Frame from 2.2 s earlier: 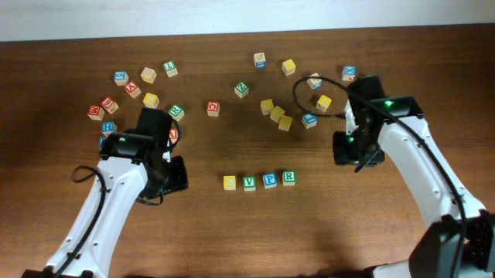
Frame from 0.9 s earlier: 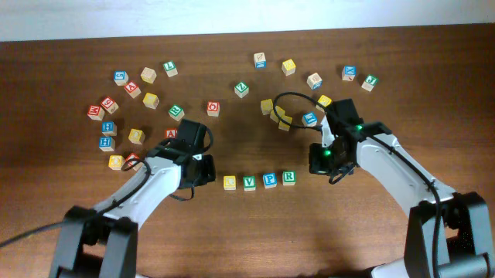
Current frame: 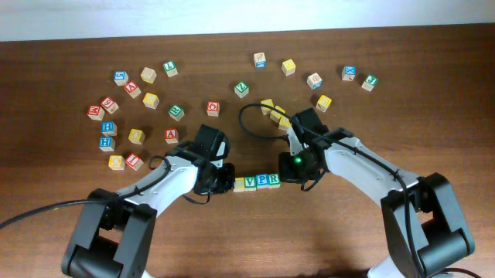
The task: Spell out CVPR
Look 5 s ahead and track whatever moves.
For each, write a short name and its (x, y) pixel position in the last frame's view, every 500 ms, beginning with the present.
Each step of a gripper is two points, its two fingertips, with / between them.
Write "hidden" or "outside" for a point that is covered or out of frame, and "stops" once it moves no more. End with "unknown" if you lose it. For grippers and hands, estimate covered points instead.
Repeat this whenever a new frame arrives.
robot's left gripper: (229, 186)/(229, 186) (227, 187)/(227, 187) (198, 165)/(198, 165) (195, 158)/(197, 158) (151, 170)/(151, 170) (149, 172)/(149, 172) (149, 172)/(149, 172) (177, 180)/(177, 180) (220, 186)/(220, 186) (229, 184)/(229, 184) (212, 191)/(212, 191)
robot's right gripper: (282, 178)/(282, 178) (281, 180)/(281, 180) (323, 178)/(324, 178) (293, 137)/(293, 137) (249, 166)/(249, 166) (257, 169)/(257, 169) (257, 172)/(257, 172) (301, 165)/(301, 165) (286, 185)/(286, 185) (281, 185)/(281, 185) (287, 186)/(287, 186)

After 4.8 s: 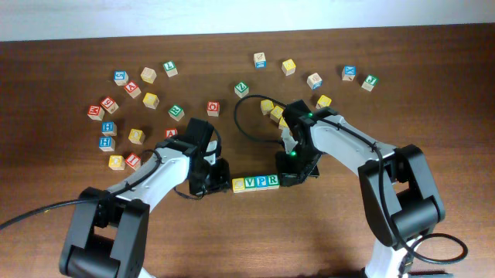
robot's left gripper: (227, 188)/(227, 188) (196, 167)/(197, 167) (181, 182)/(225, 179) (185, 184)/(231, 180) (185, 184)/(230, 180) (185, 184)/(230, 180) (185, 184)/(230, 180) (185, 184)/(230, 180) (186, 172)/(231, 173) (161, 170)/(201, 184) (149, 176)/(189, 187)
robot's right gripper: (283, 185)/(283, 185) (300, 176)/(315, 176) (342, 224)/(383, 214) (341, 228)/(381, 219) (355, 187)/(400, 180) (338, 171)/(378, 163) (344, 169)/(384, 165) stops

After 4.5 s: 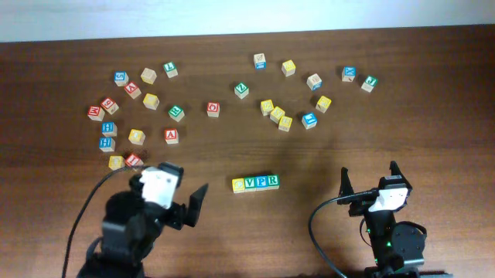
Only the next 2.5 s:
robot's left gripper: (161, 170)/(201, 184) (149, 176)/(189, 187) (122, 178)/(162, 174) (117, 179)/(159, 174) stops

